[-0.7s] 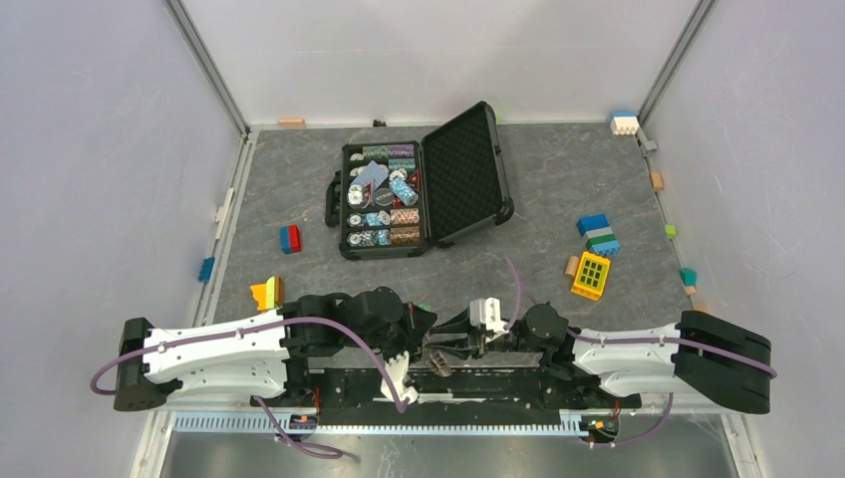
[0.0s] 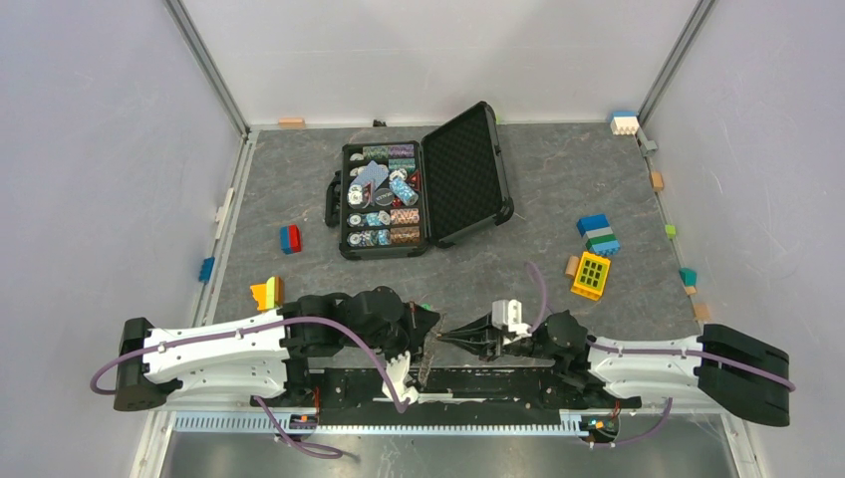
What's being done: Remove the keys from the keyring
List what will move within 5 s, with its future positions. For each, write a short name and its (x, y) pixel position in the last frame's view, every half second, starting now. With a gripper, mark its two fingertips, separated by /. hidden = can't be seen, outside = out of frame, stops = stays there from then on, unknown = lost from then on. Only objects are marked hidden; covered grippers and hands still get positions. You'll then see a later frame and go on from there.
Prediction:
large metal keyring disc: (426, 359) (431, 358) (446, 351) (445, 353) (435, 358) (428, 356) (449, 344) (444, 336) (462, 313) (507, 297) (506, 339)
robot's right gripper: (438, 334)/(438, 334) (441, 336)/(442, 325) (432, 341)/(433, 326) (426, 345)/(426, 331) (424, 342)/(424, 339) (433, 336)/(433, 336) (445, 319)/(445, 319) (447, 317)/(447, 317) (475, 287)/(475, 287) (511, 271)/(511, 271) (489, 288)/(494, 284)

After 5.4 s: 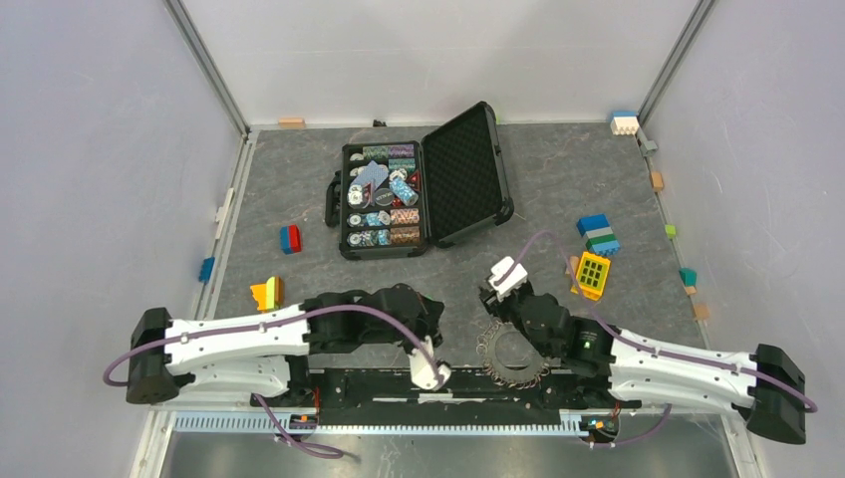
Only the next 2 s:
robot's left gripper: (442, 308)/(442, 308) (445, 299)/(446, 301) (407, 286)/(426, 297) (363, 276)/(399, 278) (329, 286)/(365, 279)
robot's right gripper: (480, 285)/(497, 272) (495, 282)/(518, 272) (496, 289)/(519, 279) (496, 303)/(527, 294) (511, 285)/(545, 283)

